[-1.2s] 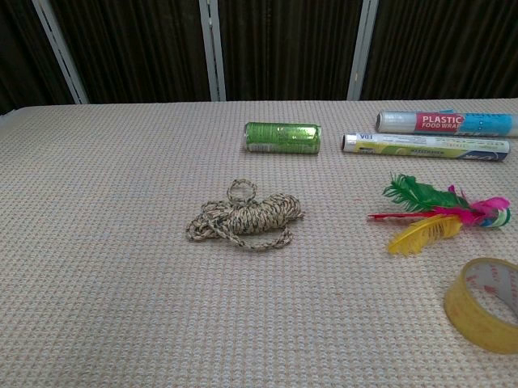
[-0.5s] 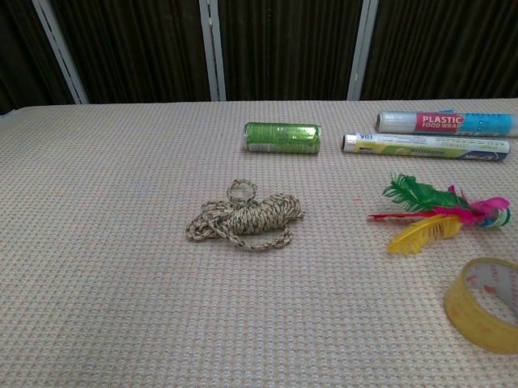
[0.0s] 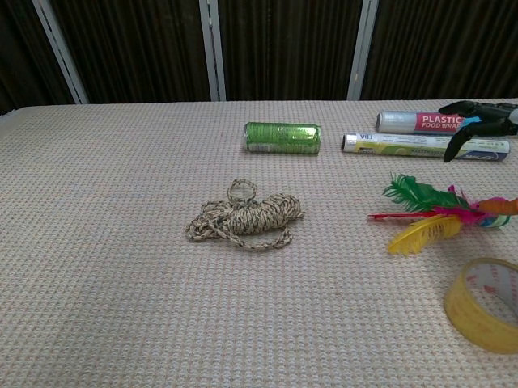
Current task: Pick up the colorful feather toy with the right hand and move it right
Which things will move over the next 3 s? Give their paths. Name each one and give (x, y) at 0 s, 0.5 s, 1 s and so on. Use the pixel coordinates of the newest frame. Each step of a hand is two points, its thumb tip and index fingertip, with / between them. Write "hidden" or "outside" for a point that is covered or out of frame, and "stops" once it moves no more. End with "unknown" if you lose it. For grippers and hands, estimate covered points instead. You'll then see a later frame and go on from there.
colorful feather shuttlecock toy: (444, 213) (443, 214) (446, 207) (465, 183) (509, 174) (513, 204) (512, 209)
right robot hand: (476, 206)/(445, 161) (443, 227)/(412, 192) (432, 228)/(418, 204) (440, 186)/(448, 169) (494, 139)/(490, 105) outside outside

